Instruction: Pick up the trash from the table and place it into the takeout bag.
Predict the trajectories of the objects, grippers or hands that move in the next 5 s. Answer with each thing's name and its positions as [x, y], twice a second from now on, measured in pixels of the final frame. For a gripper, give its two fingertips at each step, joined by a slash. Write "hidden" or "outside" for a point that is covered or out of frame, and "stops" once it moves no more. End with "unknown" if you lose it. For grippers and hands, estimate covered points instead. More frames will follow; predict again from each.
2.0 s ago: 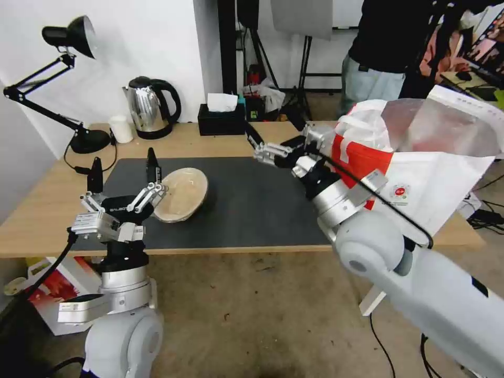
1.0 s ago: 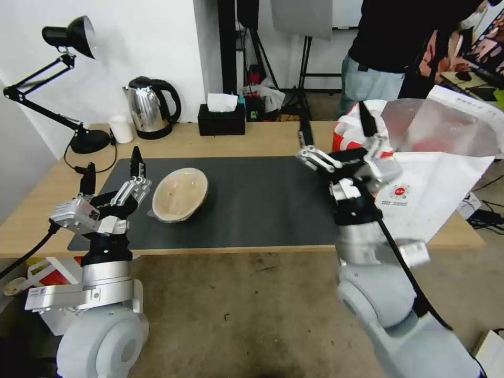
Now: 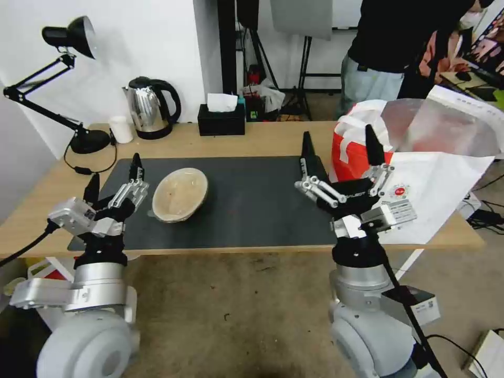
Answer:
robot's left gripper: [100, 175]/[138, 156] [106, 184]/[137, 163] [119, 183]/[141, 158] [117, 174]/[132, 143] [131, 172]/[144, 141] [136, 185]/[151, 156] [134, 195]/[150, 168] [128, 197]/[144, 170] [131, 201]/[147, 174] [139, 204]/[155, 178] [147, 206]/[163, 180]
robot's right gripper: [367, 126]/[308, 133] [353, 130]/[295, 138] [351, 128]/[292, 138] [349, 127]/[290, 137] [348, 127]/[289, 138] [345, 130]/[287, 140] [349, 129]/[289, 140] [347, 130]/[288, 140] stops

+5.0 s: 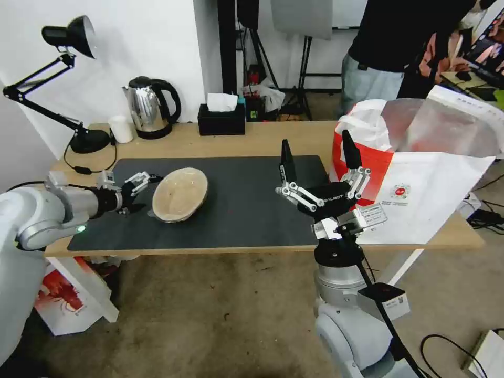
beige paper bowl with clear lid: [180, 195] [180, 195] [180, 195] [181, 195] [182, 195] [191, 191] [190, 190] [183, 178] [166, 122] [160, 44] [219, 13]
robot's left gripper: [147, 206]/[163, 180] [154, 207]/[170, 183] [162, 207]/[178, 183] [165, 208]/[180, 184] [168, 208]/[183, 185] [175, 202]/[182, 191] [177, 197]/[177, 196] [171, 186]/[171, 186] [150, 143]/[150, 142] [142, 43]/[142, 42] [210, 11]/[210, 10]
robot's right gripper: [344, 131]/[286, 141] [347, 131]/[288, 140] [347, 130]/[288, 139] [346, 129]/[287, 138] [346, 129]/[288, 138] [346, 129]/[287, 138] [347, 127]/[288, 137] [348, 127]/[288, 137] [350, 127]/[290, 136] [347, 129]/[286, 139] [367, 117]/[298, 127]

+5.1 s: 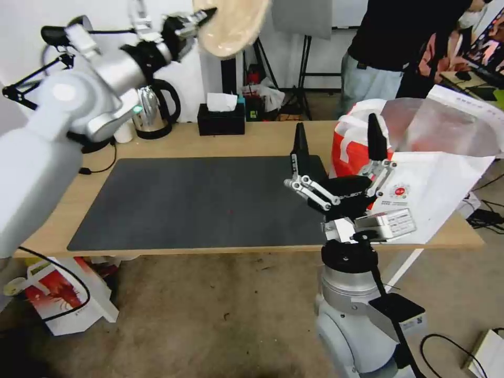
beige paper bowl with clear lid: [234, 9] [300, 12] [358, 20] [415, 28] [444, 49] [449, 73] [440, 99] [432, 119] [428, 131] hidden hidden
robot's left gripper: [216, 12]/[216, 11] [286, 16]/[286, 16] [341, 14]/[342, 14] [364, 22]/[365, 21] [413, 59]/[414, 59] [411, 89]/[412, 89] [408, 101]/[409, 100] [401, 111]/[403, 110] [393, 115]/[411, 109] [385, 118]/[414, 108] [376, 89]/[413, 70]
robot's right gripper: [370, 116]/[300, 125] [397, 107]/[320, 117] [412, 105]/[332, 113] [414, 104]/[333, 112] [403, 107]/[324, 114] [399, 109]/[320, 117] [398, 108]/[319, 117] [398, 108]/[320, 116] [399, 108]/[321, 116] [398, 109]/[320, 117] [392, 110]/[315, 119]

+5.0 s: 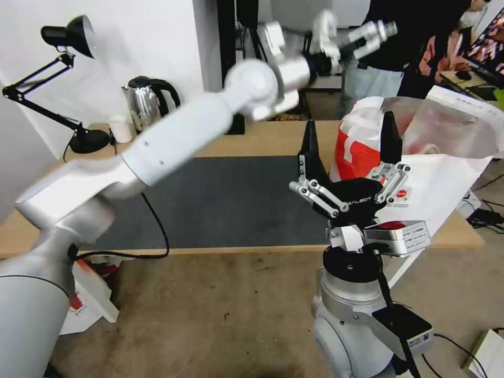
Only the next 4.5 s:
robot's left gripper: [376, 89]/[413, 70] outside [109, 31]/[149, 43] [110, 112]/[167, 118] [112, 135]/[170, 132] [153, 149]/[207, 145] [143, 151]/[200, 147] [142, 150]/[200, 148] [132, 147]/[192, 144] [132, 147]/[192, 144]
robot's right gripper: [392, 110]/[315, 119] [377, 117]/[304, 128] [411, 114]/[334, 121] [401, 115]/[327, 122] [374, 112]/[304, 119] [363, 114]/[294, 123] [356, 117]/[288, 127] [355, 121]/[288, 131] [360, 121]/[291, 132] [360, 121]/[291, 131]

